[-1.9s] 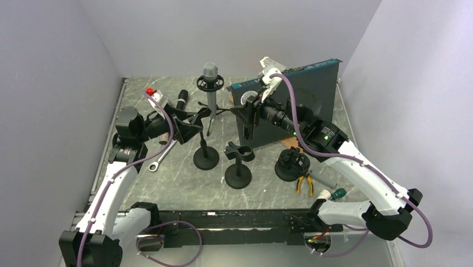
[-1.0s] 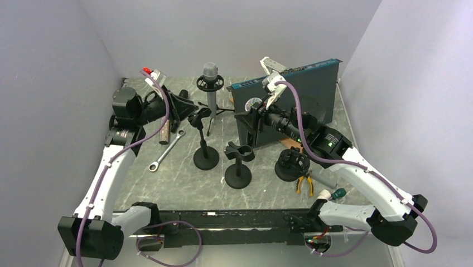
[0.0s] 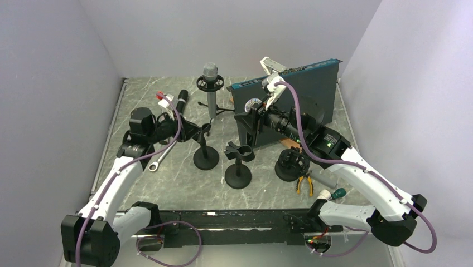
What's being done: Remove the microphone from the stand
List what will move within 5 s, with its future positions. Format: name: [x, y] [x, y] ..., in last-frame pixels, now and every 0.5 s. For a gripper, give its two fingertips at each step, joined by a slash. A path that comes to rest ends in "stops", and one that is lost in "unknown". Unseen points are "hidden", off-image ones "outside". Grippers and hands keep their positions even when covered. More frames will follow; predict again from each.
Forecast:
black microphone with silver mesh head: [252, 122] [256, 119] [248, 114] [245, 114] [212, 100] [184, 106] [157, 119] [148, 127] [153, 130] stops
robot's left gripper: [198, 127]/[202, 129] [194, 109]/[206, 118] [237, 118]/[248, 139] [244, 120]/[247, 125] [217, 109]/[224, 115] [129, 109]/[138, 107] [136, 134]/[143, 132] [150, 135]/[156, 133] [150, 137]/[161, 134] [147, 127]/[159, 122] [158, 119]/[170, 115]
robot's right gripper: [235, 114]/[245, 106] [240, 108]/[251, 101] [235, 101]/[245, 96] [233, 100]/[242, 94] [235, 104]/[254, 95] [245, 102]/[265, 93] [250, 107]/[269, 98] [266, 111]/[284, 101] [264, 113]/[282, 103] [246, 111]/[266, 104] [227, 100]/[249, 93]

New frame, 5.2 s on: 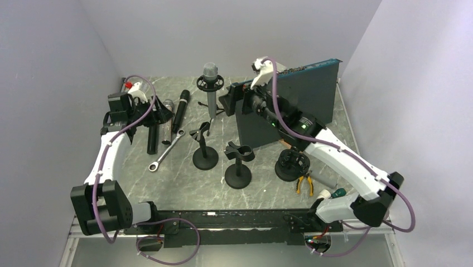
black microphone with silver mesh head: [154, 132] [150, 132] [145, 132] [137, 134] [133, 135] hidden [111, 139] [106, 141] [104, 143] stops
grey microphone: [211, 89] [211, 89] [211, 87] [209, 71] [206, 44] [209, 34] [241, 71] [248, 99] [245, 110] [241, 114] [226, 111]
robot's left gripper: [163, 117]/[175, 114] [173, 116]/[183, 114] [175, 114]/[184, 113] [175, 114]/[184, 112] [175, 114]/[184, 112] [174, 114]/[184, 113] [183, 112]/[192, 116] [221, 111]/[230, 129] [236, 109]/[248, 126] [241, 107]/[253, 121] [234, 112]/[239, 119]
robot's right gripper: [220, 96]/[242, 89] [204, 79]/[225, 72] [203, 74]/[213, 69] [201, 55]/[213, 50] [197, 29]/[210, 23] [203, 12]/[217, 5] [246, 49]/[258, 41] [248, 85]/[258, 78] [246, 94]/[255, 87] [244, 96]/[252, 89] [237, 100]/[254, 86]

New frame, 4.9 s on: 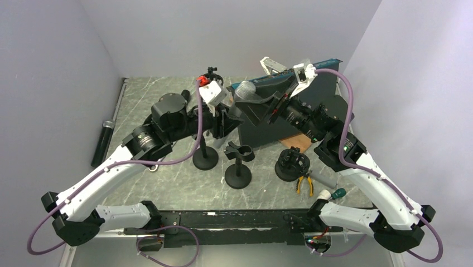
grey microphone: [234, 112] [169, 108] [146, 127] [151, 129] [153, 132] stops
robot's left gripper: [239, 113]/[244, 120] [154, 108]/[163, 110] [139, 123]/[147, 123] [151, 132]/[158, 131] [150, 133]/[161, 131] [145, 130]/[157, 128] [114, 130]/[130, 130] [100, 143]/[111, 142] stops
robot's right gripper: [238, 100]/[253, 87] [265, 92]/[286, 81] [277, 93]/[299, 83] [275, 93]/[299, 83] [273, 93]/[297, 83] [271, 95]/[295, 84] [272, 98]/[295, 87] [280, 102]/[302, 90] [280, 102]/[302, 90] [280, 102]/[303, 90] [294, 100]/[318, 88]

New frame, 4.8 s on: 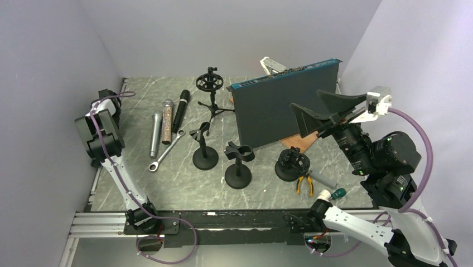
black microphone with silver mesh head: [103, 143] [102, 142] [121, 126] [142, 129] [149, 134] stops
robot's left gripper: [100, 141]/[109, 142] [100, 141]/[107, 142] [112, 119]/[120, 119] [143, 129]/[150, 128] [145, 135]/[156, 132] [144, 133]/[156, 130] [142, 123]/[156, 118] [169, 99]/[180, 97] [197, 88]/[208, 88] [201, 91]/[211, 85] [211, 87]/[214, 84]
robot's right gripper: [291, 101]/[315, 89] [291, 101]/[316, 89] [289, 101]/[314, 89] [288, 102]/[313, 89] [277, 100]/[302, 88] [261, 97]/[286, 86] [243, 96]/[267, 85] [223, 87]/[247, 77] [235, 77]/[258, 71] [247, 81]/[271, 75] [247, 87]/[270, 81]

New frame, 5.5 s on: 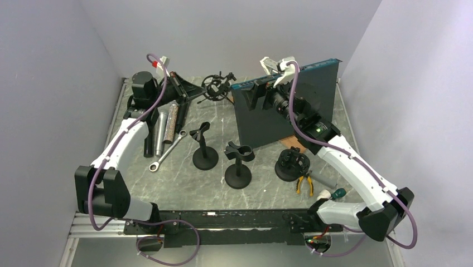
black tripod stand with shock mount: [217, 89] [218, 97] [214, 106] [210, 106] [210, 105] [210, 105] [210, 105] [211, 104] [213, 103] [214, 103] [207, 97]
robot's left gripper: [207, 90]/[207, 90] [204, 91]/[204, 91] [191, 99]/[191, 99] [181, 103]/[183, 96] [168, 104]/[177, 99] [191, 105]/[200, 110] [209, 98]/[214, 105] [216, 98]/[219, 103] [220, 95]/[224, 100] [221, 93]/[224, 98] [218, 91]/[218, 91]
robot's right gripper: [243, 89]/[264, 82] [227, 91]/[247, 82] [221, 99]/[239, 88] [219, 107]/[235, 97] [223, 107]/[240, 97] [233, 105]/[250, 96] [241, 103]/[259, 94] stops

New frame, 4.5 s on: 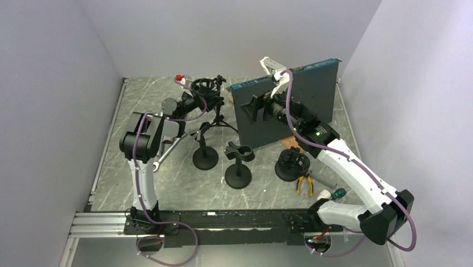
black tripod stand with shock mount: [214, 103] [207, 96] [182, 76] [173, 70] [194, 75] [200, 76] [202, 76] stops
robot's left gripper: [221, 93]/[224, 98] [216, 90]/[217, 90] [187, 70]/[187, 70] [182, 58]/[182, 59] [206, 68]/[206, 68] [215, 70]/[214, 70] [218, 73]/[218, 73] [217, 72]/[217, 72] [220, 74]/[220, 75] stops
robot's right gripper: [241, 105]/[259, 96] [241, 105]/[259, 97] [238, 103]/[256, 94] [230, 91]/[247, 79] [214, 89]/[225, 78] [214, 84]/[218, 78] [214, 87]/[215, 84] [215, 91]/[216, 87] stops

